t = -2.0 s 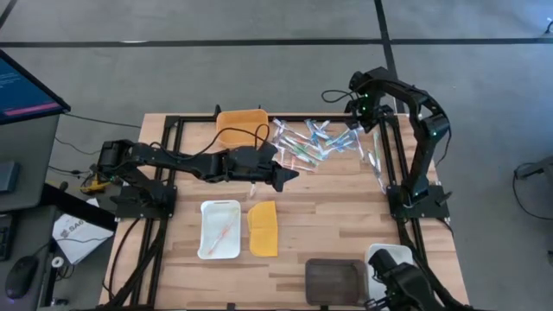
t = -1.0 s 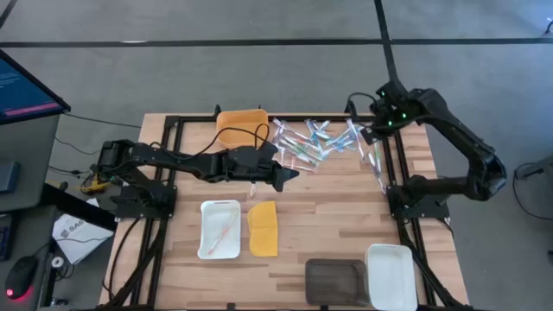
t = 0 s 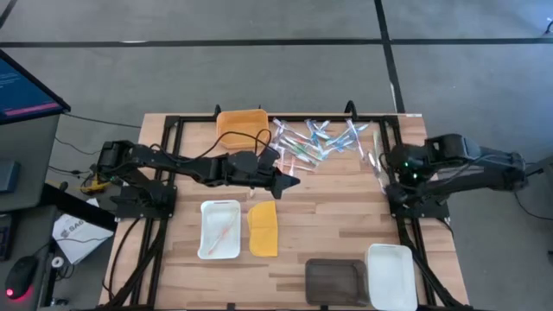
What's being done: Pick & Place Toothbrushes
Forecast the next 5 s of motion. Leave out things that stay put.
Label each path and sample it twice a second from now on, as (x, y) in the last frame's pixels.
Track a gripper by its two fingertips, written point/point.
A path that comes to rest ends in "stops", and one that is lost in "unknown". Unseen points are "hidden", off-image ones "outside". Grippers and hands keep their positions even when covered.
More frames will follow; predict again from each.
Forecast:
white rectangular tray: (391, 276) (391, 276) (391, 276) (391, 276) (391, 276) (390, 270) (386, 254) (385, 243) stops
robot's right gripper: (392, 202)/(392, 202) (395, 226)/(395, 226) (405, 251)/(405, 251) (387, 257)/(387, 257) (376, 252)/(376, 252) (366, 243)/(366, 243) (372, 230)/(372, 230) (367, 218)/(367, 218) (355, 229)/(355, 229) (351, 264)/(351, 264) (350, 273)/(350, 273)

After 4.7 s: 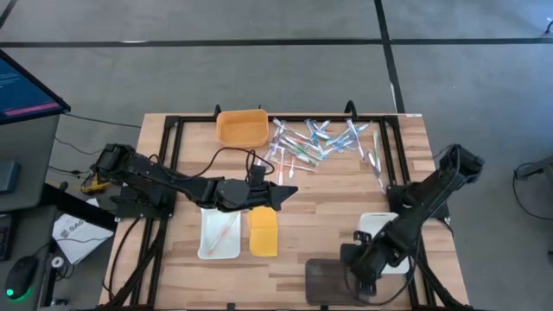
dark gray tray: (337, 282) (336, 278) (336, 274) (335, 268) (333, 257) (333, 247) (335, 241) stops
robot's left gripper: (297, 189)/(297, 189) (297, 192)/(297, 192) (296, 193)/(297, 193) (296, 192)/(296, 192) (296, 192)/(296, 192) (296, 192)/(296, 192) (296, 191)/(296, 191) (296, 191)/(296, 191) (295, 187)/(295, 187) (296, 169)/(297, 169) (303, 165)/(303, 165)
robot's right gripper: (352, 272)/(352, 272) (349, 271)/(349, 271) (344, 258)/(344, 258) (342, 248)/(342, 248) (343, 236)/(343, 236) (348, 224)/(348, 224) (353, 221)/(353, 221) (357, 220)/(357, 220) (351, 208)/(351, 208) (357, 163)/(357, 163) (361, 139)/(361, 139)

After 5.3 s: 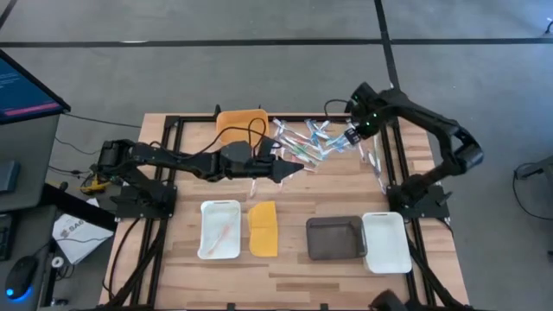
wrapped purple toothbrush: (356, 140) (356, 140) (356, 140) (358, 141) (359, 141) (359, 142) (361, 143) (366, 144) (375, 150) (384, 159) (392, 169)
robot's right gripper: (361, 137)/(361, 137) (355, 139)/(360, 137) (352, 141)/(360, 138) (358, 142)/(361, 141) (359, 142)/(362, 141) (361, 144)/(362, 143) (364, 145)/(364, 145) (371, 140)/(371, 140) (379, 151)/(379, 151) (390, 167)/(390, 167) (396, 175)/(396, 175)

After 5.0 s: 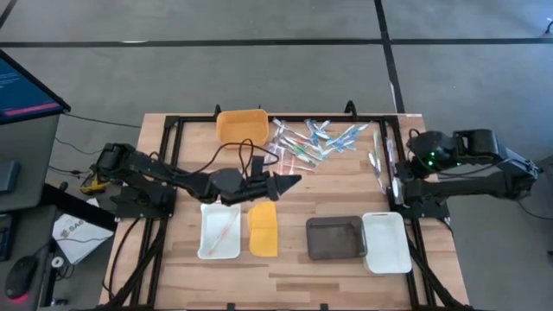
wrapped purple toothbrush: (392, 169) (382, 178) (379, 194) (383, 214) (385, 231) (381, 240) stops
robot's left gripper: (301, 176)/(301, 176) (301, 177)/(301, 177) (301, 179)/(301, 179) (301, 180)/(301, 180) (300, 182)/(300, 182) (302, 190)/(302, 190) (302, 201)/(302, 201) stops
robot's right gripper: (396, 175)/(396, 175) (384, 182)/(384, 182) (383, 197)/(383, 197) (388, 218)/(388, 218) (390, 238)/(390, 238) (387, 242)/(387, 242) (399, 237)/(399, 237) (394, 242)/(394, 242) (397, 243)/(397, 243) (395, 245)/(400, 243) (395, 246)/(402, 244)

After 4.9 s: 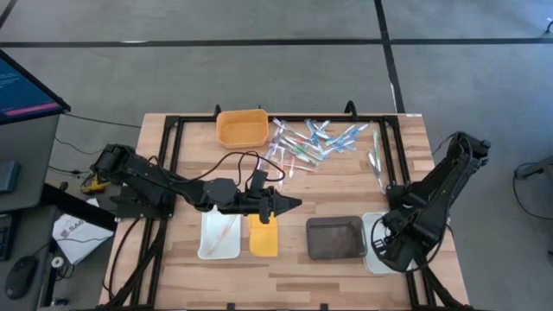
robot's right gripper: (395, 248)/(402, 245) (393, 231)/(396, 230) (390, 222)/(390, 222) (384, 228)/(384, 228) (391, 224)/(391, 224) (382, 230)/(382, 230) (379, 232)/(379, 232) (375, 223)/(375, 223) (371, 229)/(371, 229) (371, 203)/(371, 203) (361, 174)/(361, 174)

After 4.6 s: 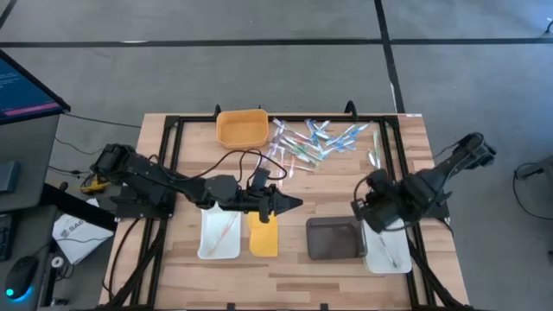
robot's left gripper: (302, 203)/(302, 203) (303, 199)/(303, 199) (304, 175)/(304, 175) (303, 173)/(303, 173) (302, 165)/(302, 165) (302, 162)/(302, 163) stops
robot's right gripper: (368, 198)/(368, 198) (358, 167)/(358, 167) (357, 146)/(357, 146) (356, 152)/(356, 152) (376, 168)/(377, 168) (373, 164)/(379, 162) (368, 160)/(375, 158) (369, 162)/(376, 161) (370, 168)/(376, 167) (369, 168)/(372, 168) (368, 164)/(369, 163)

